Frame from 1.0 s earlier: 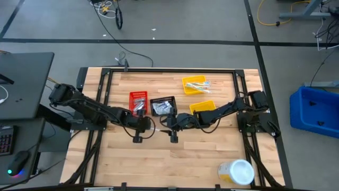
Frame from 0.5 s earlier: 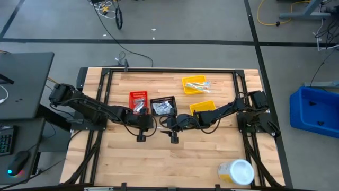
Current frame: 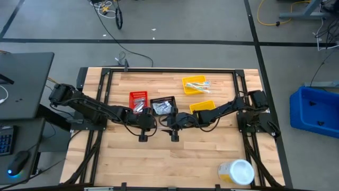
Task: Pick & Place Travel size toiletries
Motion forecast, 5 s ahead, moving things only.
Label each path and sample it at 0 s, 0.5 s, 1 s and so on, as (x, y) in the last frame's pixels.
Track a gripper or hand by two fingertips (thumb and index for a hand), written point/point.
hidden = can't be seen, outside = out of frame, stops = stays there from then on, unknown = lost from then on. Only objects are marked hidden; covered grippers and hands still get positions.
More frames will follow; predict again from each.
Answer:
wrapped toothbrush: (161, 129) (162, 128) (163, 127) (165, 126) (167, 125) (184, 105) (197, 86) stops
robot's left gripper: (156, 128)/(156, 128) (157, 127)/(157, 127) (158, 127)/(158, 127) (158, 126)/(158, 127) (158, 119)/(158, 123) (158, 120)/(158, 122) (159, 121)/(159, 123) stops
robot's right gripper: (161, 130)/(161, 121) (161, 130)/(161, 123) (162, 127)/(161, 125) (162, 127)/(162, 126) (169, 125)/(169, 124) (194, 110)/(195, 108) (200, 89)/(201, 88) (197, 84)/(198, 83) (198, 84)/(199, 83) (200, 81)/(203, 78) (200, 85)/(205, 78)

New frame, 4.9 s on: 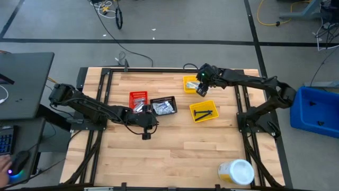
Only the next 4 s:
human hand: (1, 159)/(7, 155) (5, 162)/(17, 154) stops
robot's left gripper: (159, 123)/(159, 124) (157, 116)/(157, 118) (135, 100)/(135, 100) (132, 102)/(132, 102) (130, 107)/(130, 107) (131, 109)/(131, 109) (132, 110)/(132, 111) stops
robot's right gripper: (200, 85)/(204, 79) (201, 83)/(204, 77) (211, 88)/(211, 88) (215, 98)/(215, 98) (219, 107)/(219, 107) (216, 101)/(216, 101) (213, 101)/(213, 101) (212, 104)/(212, 104) (212, 104)/(212, 104)

